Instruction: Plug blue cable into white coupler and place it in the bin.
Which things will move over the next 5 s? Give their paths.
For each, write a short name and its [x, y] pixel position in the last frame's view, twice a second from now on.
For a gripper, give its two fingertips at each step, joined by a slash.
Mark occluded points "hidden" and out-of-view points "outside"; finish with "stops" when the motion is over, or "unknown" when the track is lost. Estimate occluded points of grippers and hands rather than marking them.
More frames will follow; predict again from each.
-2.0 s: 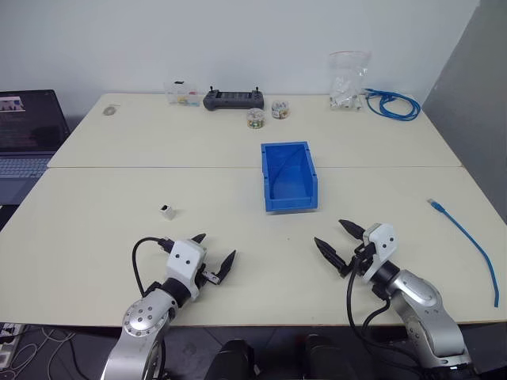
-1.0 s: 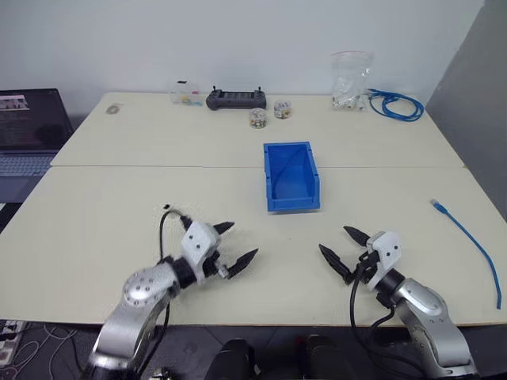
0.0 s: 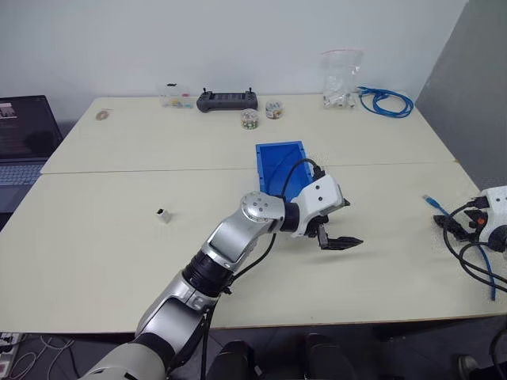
short blue ethernet cable: [476, 243] [476, 243] [463, 238] [404, 230] [312, 243] [307, 245] [306, 243] [304, 243] [307, 244] [364, 192] [371, 191]
left gripper: [351, 204]/[364, 241] [350, 205]/[363, 242] [349, 207]/[360, 244] [261, 217]/[274, 250] [212, 245]/[223, 278] [210, 235]/[221, 268] [240, 227]/[246, 256] [248, 244]/[249, 252] [255, 247]/[257, 253] [284, 218]/[285, 223] [285, 221]/[286, 226]
right gripper: [433, 216]/[455, 205] [434, 216]/[445, 211] [440, 208]/[443, 206] [362, 203]/[364, 199] [269, 237]/[272, 234] [265, 250]/[265, 230] [292, 268]/[296, 239] [295, 271]/[301, 241] [300, 278]/[305, 245] [294, 261]/[302, 234] [291, 230]/[297, 213]

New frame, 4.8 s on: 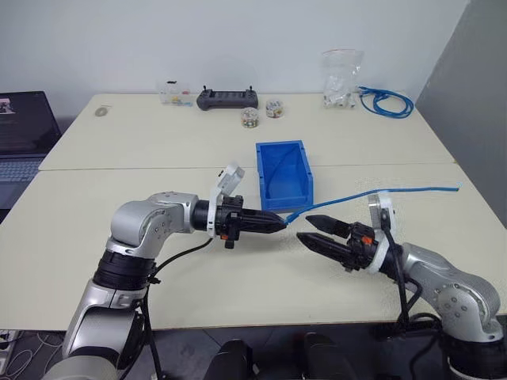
short blue ethernet cable: [368, 192] [374, 189] [374, 188] [374, 188] [372, 190] [373, 190] [378, 187] [385, 183] stops
left gripper: [285, 221]/[287, 226] [284, 222]/[285, 226] [284, 223]/[286, 228] [284, 219]/[288, 230] [252, 225]/[261, 253] [198, 217]/[220, 225] [165, 215]/[193, 208] [160, 217]/[188, 205] [160, 216]/[185, 204] [162, 215]/[179, 205] [173, 218]/[182, 213]
right gripper: [296, 234]/[305, 217] [283, 225]/[286, 207] [282, 220]/[285, 210] [281, 217]/[284, 213] [284, 215]/[287, 211] [287, 217]/[289, 213] [292, 216]/[295, 212] [298, 213]/[300, 209] stops

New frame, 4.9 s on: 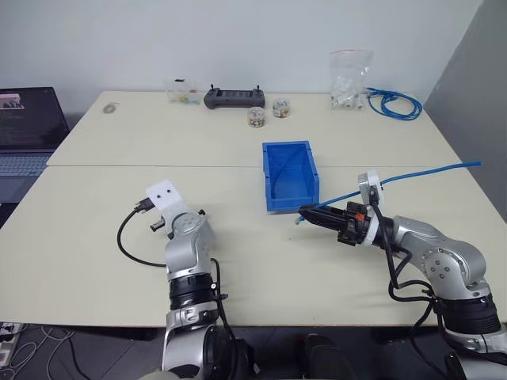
short blue ethernet cable: [385, 181] [382, 189] [379, 197] [366, 203] [349, 208] [344, 207] [336, 203] [338, 198] [359, 178] [380, 158] [366, 128]
white coupler: hidden hidden hidden [282, 256] [283, 256] [282, 257] [280, 258] [280, 253] [283, 228] [286, 203] [287, 171]
left gripper: [164, 215]/[173, 209] [209, 229]/[216, 231] [255, 243]/[259, 253] [283, 251]/[286, 267] [285, 252]/[287, 267] [283, 252]/[286, 267] [281, 252]/[284, 267] [278, 247]/[281, 264] [260, 222]/[269, 245] [243, 197]/[257, 225] [242, 162]/[262, 191]
right gripper: [298, 211]/[300, 207] [296, 221]/[298, 216] [294, 231]/[296, 225] [289, 241]/[290, 234] [281, 248]/[282, 241] [279, 250]/[281, 243] [277, 251]/[279, 243] [278, 247]/[279, 239] [283, 220]/[285, 214] [289, 194]/[291, 190] [298, 155]/[303, 149]

